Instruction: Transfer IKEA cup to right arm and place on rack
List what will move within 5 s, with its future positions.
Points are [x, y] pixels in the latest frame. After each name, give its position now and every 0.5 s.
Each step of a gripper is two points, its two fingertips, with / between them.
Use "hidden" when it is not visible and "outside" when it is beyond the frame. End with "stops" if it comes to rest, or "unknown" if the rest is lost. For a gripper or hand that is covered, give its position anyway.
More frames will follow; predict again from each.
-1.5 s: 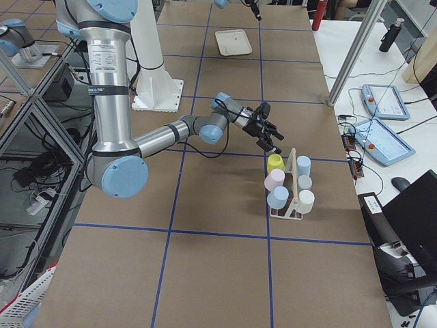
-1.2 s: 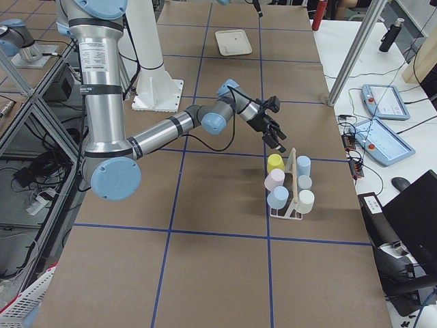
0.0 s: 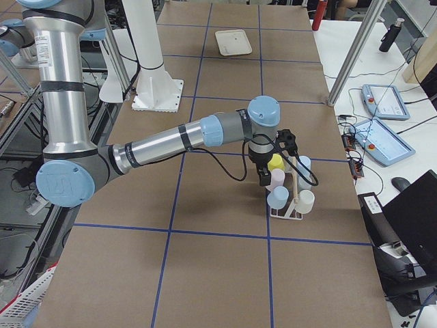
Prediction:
robot's left gripper: outside/[249, 5] outside outside/[244, 0] stops
robot's right gripper: [256, 162]/[263, 183] [251, 175]/[258, 197] [246, 183]/[251, 206] [245, 185]/[249, 208] [243, 188]/[246, 211] [238, 198]/[241, 221] [239, 209]/[241, 233] stops

